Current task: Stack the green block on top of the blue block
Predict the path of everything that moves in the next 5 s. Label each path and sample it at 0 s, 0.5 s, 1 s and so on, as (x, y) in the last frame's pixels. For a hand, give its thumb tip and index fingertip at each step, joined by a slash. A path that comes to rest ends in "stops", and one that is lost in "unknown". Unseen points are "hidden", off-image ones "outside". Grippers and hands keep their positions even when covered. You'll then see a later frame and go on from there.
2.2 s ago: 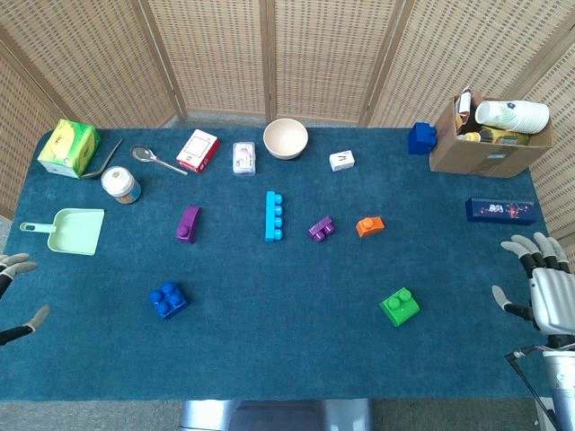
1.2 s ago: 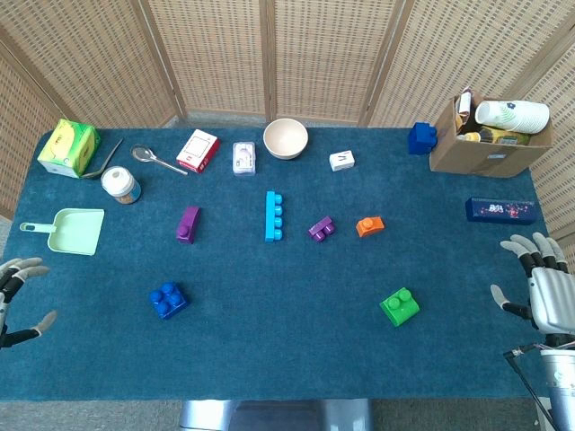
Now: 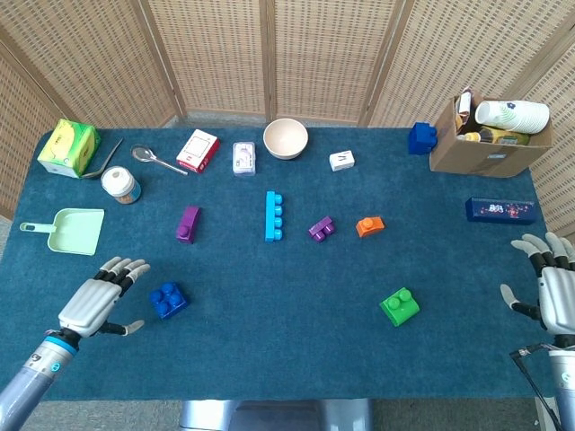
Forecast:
blue square block: (168, 300) (168, 300) (168, 300) (168, 300) (168, 300) (174, 300) (182, 287) (233, 282) (287, 285) (317, 289) (328, 283)
left hand: (142, 322)/(148, 267) (156, 324)/(162, 269) (163, 322)/(166, 278) (161, 321)/(164, 279) (156, 322)/(159, 280) (166, 318)/(169, 285) (173, 306)/(180, 270) (219, 298)/(234, 264) (271, 299)/(291, 267) (302, 300)/(322, 272) (314, 290)/(340, 256)
right hand: (502, 286)/(513, 243) (505, 286)/(515, 242) (508, 288)/(518, 245) (507, 289)/(518, 245) (505, 289)/(517, 244) (511, 294)/(525, 249) (510, 292)/(524, 247) (509, 297)/(523, 250) (507, 300)/(521, 252) (509, 299)/(523, 252) (513, 301)/(529, 252)

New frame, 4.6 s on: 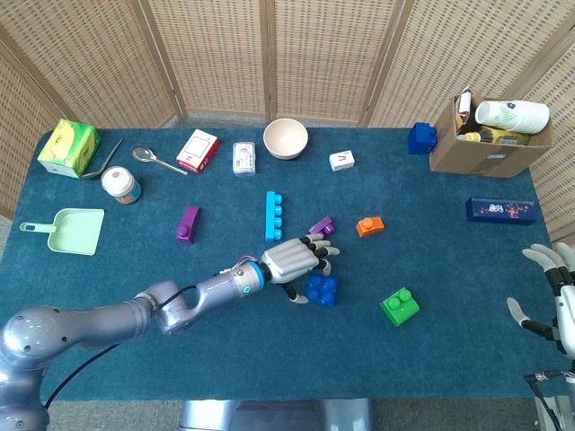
blue square block: (322, 289) (330, 282) stops
left hand: (307, 300)/(327, 273) (316, 288)/(344, 251) (295, 267)/(323, 223) (209, 261)/(225, 211) (107, 278)/(108, 227) (93, 290)/(92, 241) (91, 292)/(88, 243) (89, 292)/(87, 242) (88, 291)/(85, 242) (87, 289)/(84, 240) (87, 286)/(83, 237)
right hand: (509, 299)/(524, 251) (514, 301)/(530, 253) (507, 300)/(520, 252) (474, 295)/(480, 247) (433, 298)/(429, 250) (418, 313)/(408, 265) (412, 322)/(397, 276) (408, 324)/(391, 282) (406, 323)/(389, 287) (406, 321)/(388, 291) (406, 313)/(389, 284)

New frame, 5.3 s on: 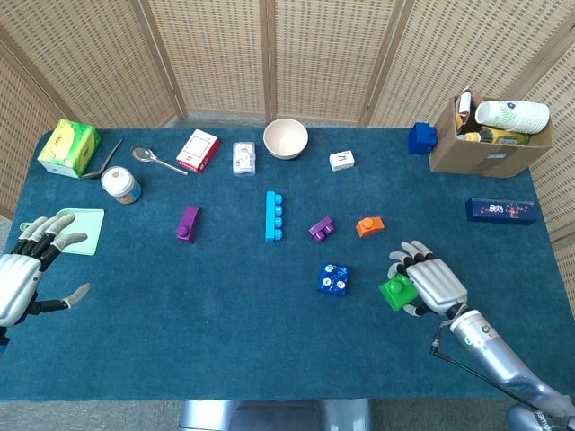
green block: (398, 291) (382, 283) (365, 277) (351, 272) (338, 278) stops
right hand: (405, 307)/(390, 277) (391, 299)/(372, 269) (377, 291)/(354, 265) (364, 283)/(338, 261) (353, 287)/(324, 270) (346, 287)/(316, 273) stops

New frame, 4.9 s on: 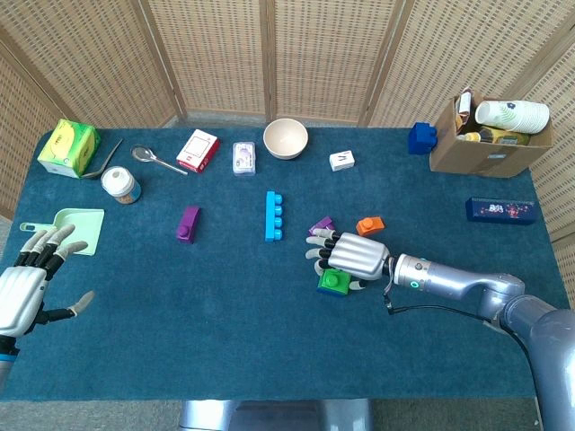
left hand: (93, 293)/(86, 244) (92, 293)/(85, 244) (92, 293)/(85, 244) (92, 293)/(85, 244) (93, 292)/(87, 243) (91, 294)/(84, 244) (84, 297)/(75, 248) (81, 299)/(72, 249) stops
right hand: (350, 286)/(320, 274) (349, 286)/(319, 274) (351, 286)/(320, 276) (354, 289)/(312, 268) (348, 290)/(314, 243) (328, 301)/(304, 250) (307, 312)/(285, 261) (303, 311)/(281, 261) stops

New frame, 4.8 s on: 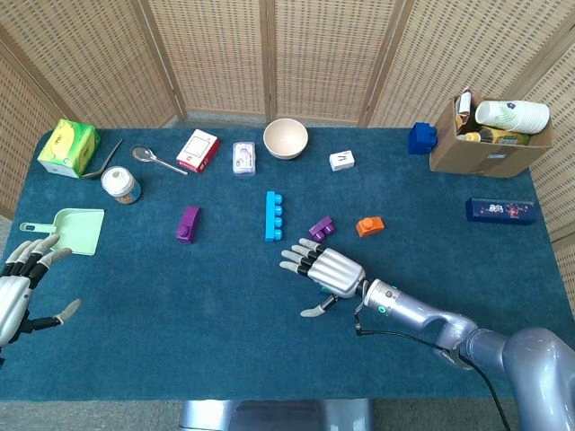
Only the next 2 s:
right hand: (302, 313)/(281, 264) (303, 313)/(282, 263) (313, 293)/(293, 240) (369, 246)/(369, 189) (463, 250)/(483, 193)

